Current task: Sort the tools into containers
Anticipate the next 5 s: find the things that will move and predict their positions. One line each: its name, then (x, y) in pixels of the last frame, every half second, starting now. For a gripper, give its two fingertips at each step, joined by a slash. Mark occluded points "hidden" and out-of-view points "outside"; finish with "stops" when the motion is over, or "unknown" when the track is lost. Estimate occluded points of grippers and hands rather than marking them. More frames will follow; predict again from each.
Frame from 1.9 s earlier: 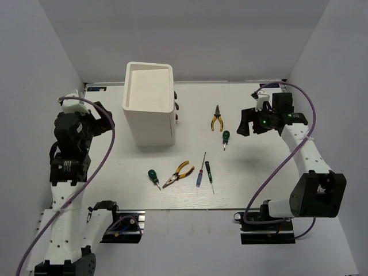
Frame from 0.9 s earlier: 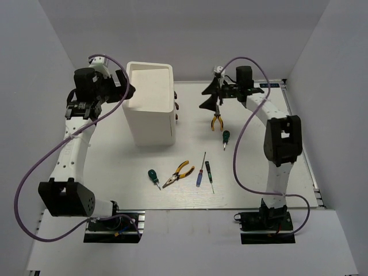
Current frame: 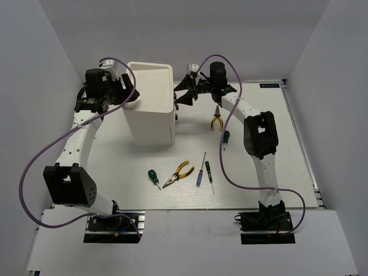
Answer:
white drawer with brown handle: (156, 95) (156, 95) (170, 94) (178, 94) stops
small yellow-handled pliers: (217, 118) (217, 118) (217, 118) (217, 118) (217, 118) (217, 118) (221, 117) (221, 75) (208, 73) (194, 84) (186, 90)
robot's left gripper: (125, 96)/(139, 94) (126, 96)/(135, 95) (129, 96)/(134, 95) (127, 96)/(138, 94) (128, 83)/(129, 83) (128, 106)/(143, 109) (154, 129)/(158, 131) (165, 153)/(173, 157) (167, 157)/(176, 162) (168, 160)/(177, 164) (166, 161)/(176, 166)
robot's right gripper: (173, 101)/(173, 90) (173, 95)/(173, 95) (182, 92)/(182, 92) (196, 97)/(200, 89) (218, 107)/(220, 105) (218, 124)/(225, 120) (224, 121)/(225, 121) (233, 76)/(234, 75) (208, 78)/(209, 78) (193, 83)/(194, 82) (190, 85)/(191, 84)

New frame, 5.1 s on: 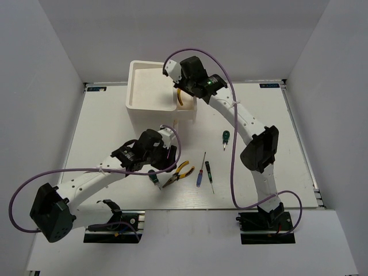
large yellow-handled pliers: (179, 174) (179, 174) (179, 174) (179, 174) (179, 174) (183, 159) (193, 123) (196, 94) (189, 87) (185, 92) (185, 93)
robot's left gripper: (167, 161)/(176, 166) (166, 161)/(176, 166) (170, 168)/(176, 172) (176, 168)/(184, 173) (180, 167)/(182, 168) (180, 167)/(182, 168) (196, 135)/(198, 136) (190, 81)/(193, 81) (185, 72)/(187, 72) (185, 59)/(185, 59) (90, 90)/(100, 82)
robot's right gripper: (189, 86)/(190, 85) (186, 86)/(190, 79) (213, 79)/(213, 79) (228, 110)/(228, 110) (228, 113)/(228, 113) (228, 115)/(228, 115) (233, 118)/(233, 118) (239, 124)/(239, 124) (238, 130)/(239, 130) (231, 115)/(231, 115) (205, 86)/(205, 86)

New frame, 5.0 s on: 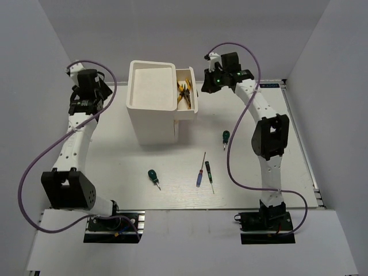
white drawer with brown handle: (178, 94) (177, 94) (161, 94) stops
robot's left gripper: (95, 96)/(104, 89) (119, 106)/(128, 101) (120, 104)/(128, 100) (120, 104)/(129, 100) (117, 109)/(130, 102) (113, 115)/(127, 106) (102, 119)/(117, 108) (105, 126)/(119, 115) stops
robot's right gripper: (202, 90)/(202, 90) (193, 95)/(193, 95) (179, 99)/(179, 99) (176, 100)/(176, 100) (180, 106)/(180, 106) (182, 112)/(188, 104) (185, 109)/(188, 102) (182, 107)/(184, 100) (178, 105)/(179, 97) (177, 105)/(177, 103) (182, 104)/(182, 104)

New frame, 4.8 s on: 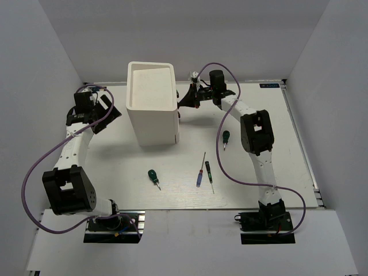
white drawer with brown handle: (160, 107) (169, 108) (180, 109) stops
stubby green screwdriver: (225, 140) (225, 140) (225, 140) (225, 140) (228, 141) (223, 116) (207, 96) (191, 104) (188, 117) (188, 117) hidden
stubby green screwdriver: (154, 179) (154, 179) (154, 179) (154, 179) (154, 179) (154, 179) (154, 179) (156, 181) (156, 182) (164, 174) (193, 137)
robot's left gripper: (106, 125)/(119, 114) (106, 126)/(119, 115) (122, 126)/(122, 126) (129, 159)/(142, 154) (135, 166)/(149, 160) (143, 176)/(156, 172) (149, 171)/(161, 168) (151, 173)/(161, 170) (147, 177)/(159, 174) (154, 177)/(161, 175) (201, 123)/(209, 127)
robot's right gripper: (178, 105)/(178, 105) (195, 108)/(195, 108) (206, 116)/(210, 109) (226, 130)/(235, 127) (222, 141)/(231, 139) (221, 131)/(227, 130) (200, 87)/(205, 89) (185, 97)/(190, 100) (191, 94)/(199, 98) (212, 95)/(214, 96) (228, 107)/(228, 107)

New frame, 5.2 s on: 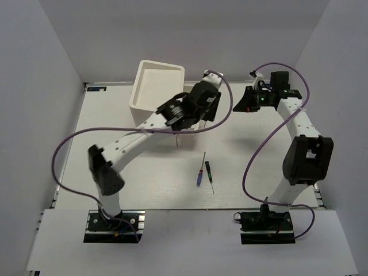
white drawer with brown handle: (183, 110) (183, 110) (183, 110) (183, 110) (183, 110) (177, 109) (168, 108) stops
stubby green screwdriver: hidden (188, 117) (186, 114) (182, 105) (183, 102) (183, 100) hidden hidden hidden hidden hidden
stubby green screwdriver: (207, 117) (195, 114) (192, 116) (192, 117) (192, 117) (191, 117) hidden hidden hidden hidden hidden
robot's left gripper: (205, 107)/(213, 110) (191, 103)/(198, 106) (185, 97)/(197, 101) (153, 84)/(159, 83) (106, 110)/(113, 105) (126, 111)/(132, 106) (131, 111)/(136, 107) (127, 118)/(136, 111) (122, 124)/(133, 115) (121, 128)/(133, 119) (122, 129)/(133, 120)
robot's right gripper: (233, 110)/(233, 110) (238, 120)/(238, 120) (233, 119)/(240, 120) (220, 114)/(220, 114) (209, 115)/(209, 115) (193, 113)/(193, 113) (183, 114)/(183, 114) (186, 119)/(186, 118) (192, 126)/(196, 118) (187, 122)/(190, 112) (184, 121)/(186, 112)

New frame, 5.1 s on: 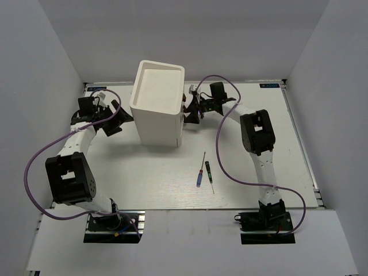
white drawer with brown handle: (166, 120) (167, 120) (173, 121) (182, 121) stops
robot's left gripper: (122, 129)/(133, 119) (122, 128)/(133, 119) (122, 129)/(133, 119) (123, 117)/(125, 116) (155, 115)/(159, 117) (201, 153)/(211, 161) (199, 165)/(209, 172) (191, 170)/(200, 175) (197, 172)/(205, 176) (201, 177)/(210, 181) (204, 180)/(212, 183)
robot's right gripper: (183, 121)/(185, 112) (183, 117)/(183, 117) (193, 118)/(193, 118) (202, 124)/(206, 116) (217, 129)/(217, 129) (231, 128)/(231, 128) (230, 142)/(235, 141) (231, 141)/(235, 140) (231, 143)/(235, 142) (231, 144)/(236, 143) (231, 146)/(236, 145)

